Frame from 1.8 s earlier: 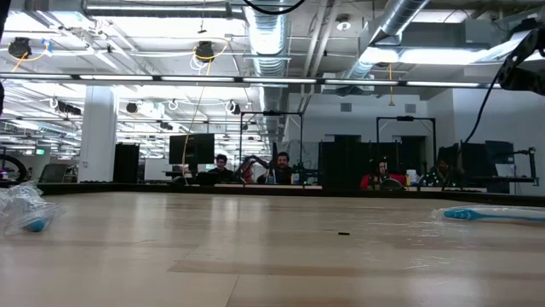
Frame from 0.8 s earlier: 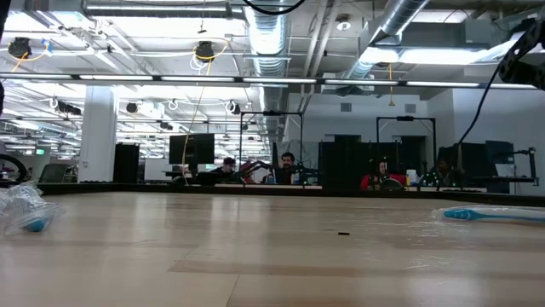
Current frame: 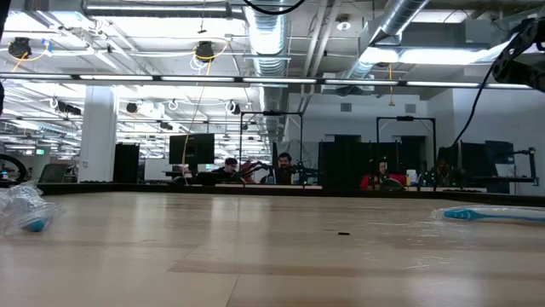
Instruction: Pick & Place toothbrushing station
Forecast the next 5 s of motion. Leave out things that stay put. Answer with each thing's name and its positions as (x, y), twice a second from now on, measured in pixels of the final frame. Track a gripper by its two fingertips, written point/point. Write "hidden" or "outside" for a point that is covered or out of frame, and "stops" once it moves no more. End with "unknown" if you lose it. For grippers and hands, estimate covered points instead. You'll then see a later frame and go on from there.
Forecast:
robot's left gripper: outside outside outside outside (323, 11)/outside (305, 28)/(310, 15) (288, 77)/(292, 68) (243, 110)/(246, 104) (150, 102)/(150, 102) (59, 132)/(59, 132) (10, 180)/(11, 180)
robot's right gripper: outside outside outside outside outside outside/(441, 20) (419, 46)/(418, 64) (518, 87)/(517, 89) (466, 88)/(466, 88) (453, 85)/(454, 85) (424, 79)/(424, 79)

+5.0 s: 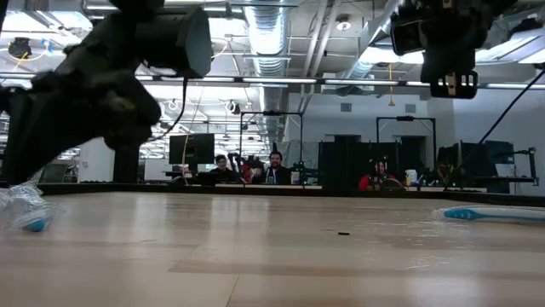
blue toothbrush in clear wrapper: (29, 210) (99, 210) (144, 209) (151, 208) (151, 208) (159, 196) (249, 144) (307, 74) (318, 36) hidden hidden
orange toothbrush in clear wrapper: (3, 206) (41, 213) (65, 216) (70, 215) (67, 213) (49, 204) stops
robot's left gripper: (10, 180)/(11, 180) (35, 217)/(35, 217) (159, 176)/(159, 176) (152, 195)/(177, 185) (158, 214)/(178, 210) (182, 206)/(183, 205) (265, 134)/(265, 134) (316, 72)/(316, 72) outside outside outside
robot's right gripper: (424, 79)/(424, 79) (420, 79)/(420, 79) (410, 74)/(410, 74) (408, 75)/(408, 75) (408, 75)/(408, 75) (409, 74)/(409, 74) (393, 28)/(392, 33) outside outside outside outside

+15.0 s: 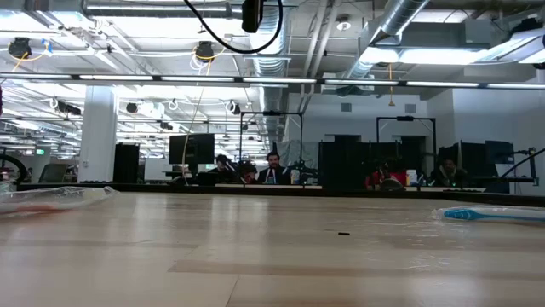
robot's left gripper: outside outside (309, 20)/(312, 2) (308, 25)/(311, 7) (308, 25)/(311, 7) (307, 26)/(311, 8) (307, 27)/(310, 9) (307, 29)/(310, 11) (307, 32)/(310, 15) (307, 32)/(310, 15) (302, 41)/(306, 25)

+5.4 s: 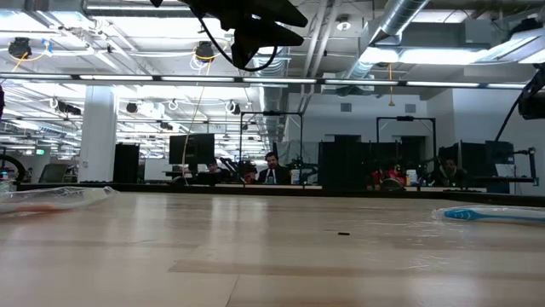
robot's left gripper: (302, 41)/(305, 24) (303, 40)/(306, 23) (306, 34)/(311, 16) (313, 19)/outside (315, 11)/outside (314, 6)/outside (314, 8)/outside (314, 10)/outside (315, 8)/outside outside (396, 17)/(398, 11)

